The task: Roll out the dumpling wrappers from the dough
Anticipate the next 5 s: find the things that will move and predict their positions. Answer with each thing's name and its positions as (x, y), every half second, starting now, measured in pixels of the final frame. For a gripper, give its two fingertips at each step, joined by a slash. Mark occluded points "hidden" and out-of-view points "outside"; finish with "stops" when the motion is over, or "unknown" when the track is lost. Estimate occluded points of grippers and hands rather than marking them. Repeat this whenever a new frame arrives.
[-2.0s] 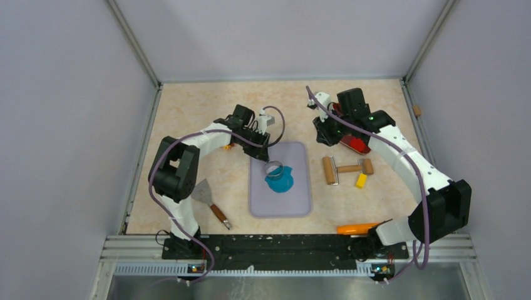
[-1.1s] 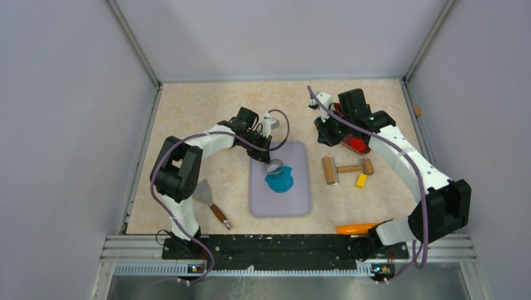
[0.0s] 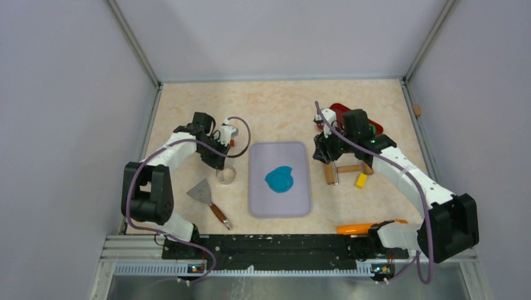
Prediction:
blue dough disc: (280, 182) (280, 182) (280, 180) (285, 177) (289, 175) (288, 175) (288, 175) (284, 177) stops
blue dough outer ring: (280, 179) (280, 179) (279, 177) (284, 173) (287, 171) (287, 171) (286, 171) (283, 174) stops
robot's left gripper: (220, 167)/(223, 169) (234, 141)/(241, 147) (263, 139)/(267, 145) (264, 143)/(264, 143) (259, 146)/(259, 146) stops
robot's right gripper: (315, 155)/(321, 149) (312, 160)/(319, 154) (310, 160)/(317, 154) (309, 165)/(316, 160) (303, 174)/(310, 171) (299, 176)/(305, 175) (294, 171)/(304, 160) (294, 185)/(296, 164) (293, 186)/(295, 168) (291, 183)/(293, 169) (292, 180)/(293, 173)

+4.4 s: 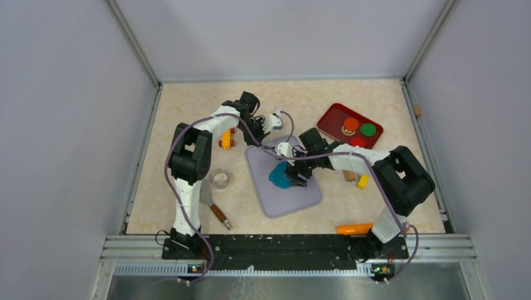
blue dough outer ring: (282, 175) (282, 175) (282, 175) (281, 175) (276, 170) (271, 164) (269, 157) stops
robot's left gripper: (259, 146)/(259, 146) (259, 146)/(259, 146) (259, 146)/(259, 146) (259, 146)/(259, 146) (258, 145)/(259, 148) (238, 132)/(242, 134) (236, 137)/(244, 138) (239, 137)/(253, 136) (246, 132)/(259, 132) (269, 132)/(281, 132) (272, 133)/(284, 131)
robot's right gripper: (291, 184)/(293, 169) (292, 180)/(293, 173) (292, 178)/(292, 177) (288, 174)/(288, 174) (275, 161)/(275, 161) (264, 150)/(264, 150) (262, 155)/(266, 145) (265, 142)/(268, 135) (276, 134)/(279, 134) stops

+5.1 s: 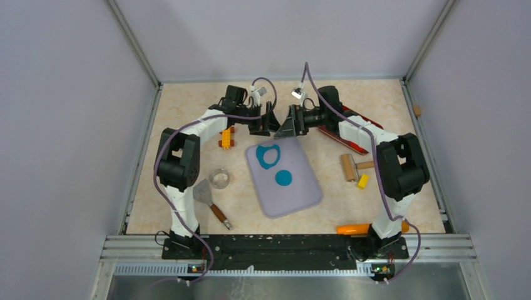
robot's left gripper: (272, 134)/(284, 131) (273, 132)/(285, 130) (272, 133)/(284, 130) (260, 144)/(274, 137) (266, 141)/(278, 135) (273, 136)/(284, 130) (270, 138)/(283, 132) (261, 147)/(275, 141) (260, 144)/(273, 145) (262, 136)/(270, 156) (263, 129)/(270, 150)

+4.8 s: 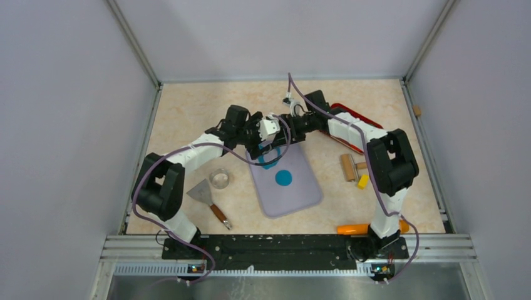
robot's left gripper: (261, 131)/(268, 152) (261, 128)/(269, 149) (265, 126)/(273, 147) (266, 120)/(274, 142) (262, 118)/(271, 140) (253, 123)/(265, 144) (240, 134)/(257, 149) (227, 152)/(242, 167) (211, 192)/(203, 213) (218, 197)/(208, 213) (210, 212)/(208, 215)
robot's right gripper: (272, 146)/(282, 144) (268, 144)/(279, 143) (265, 141)/(274, 142) (266, 139)/(275, 142) (270, 143)/(281, 144) (271, 145)/(281, 145) (280, 138)/(288, 131) (312, 152)/(321, 142) (316, 157)/(326, 147) stops

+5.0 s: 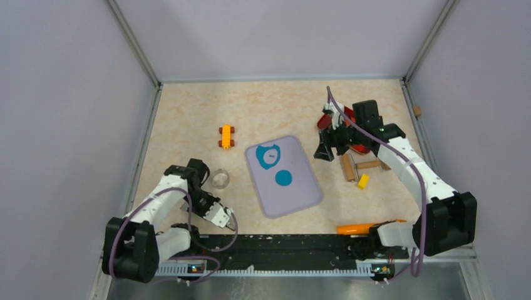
metal scraper with wooden handle: (206, 209) (237, 176) (268, 156) (276, 153) (278, 151) (278, 151) (298, 156) (318, 164) (317, 169) stops
robot's left gripper: (210, 213)/(208, 216) (240, 177)/(239, 181) (276, 150)/(277, 153) (283, 147)/(284, 150) (284, 146)/(285, 149) (284, 145)/(286, 147) (274, 137)/(283, 151) (250, 146)/(263, 154) (245, 158)/(259, 163) stops
robot's right gripper: (315, 155)/(326, 145) (307, 142)/(318, 135) (291, 131)/(299, 132) (287, 138)/(293, 138) (287, 139)/(292, 139) (288, 139)/(291, 139) (311, 145)/(313, 146) (330, 154)/(331, 154) (328, 162)/(330, 162) stops

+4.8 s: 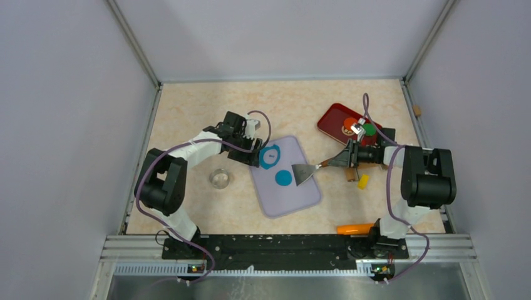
lavender mat: (284, 177) (284, 177) (284, 177) (282, 177) (280, 177) (277, 177) (274, 177) (271, 177) (268, 178) (265, 180) (264, 181)
blue dough disc: (284, 177) (284, 177) (284, 177) (282, 178) (280, 178) (276, 178) (273, 179) (270, 179) (267, 181) stops
metal scraper with wooden handle: (314, 169) (314, 169) (312, 169) (310, 170) (308, 170) (305, 170) (302, 170) (298, 169) (295, 170) (291, 173) (288, 174)
robot's left gripper: (245, 161)/(259, 166) (245, 161)/(259, 165) (245, 160)/(259, 164) (245, 160)/(259, 164) (240, 161)/(251, 163) (242, 162)/(244, 162) (240, 158)/(240, 158) stops
robot's right gripper: (328, 163)/(329, 163) (328, 163)/(329, 164) (327, 164)/(328, 164) (324, 164)/(325, 165) (322, 165)/(323, 165) (320, 164)/(321, 165) (314, 164)/(316, 165) (310, 165)/(312, 165) (309, 164)/(311, 165) (304, 168)/(306, 169) (303, 169)/(304, 170)

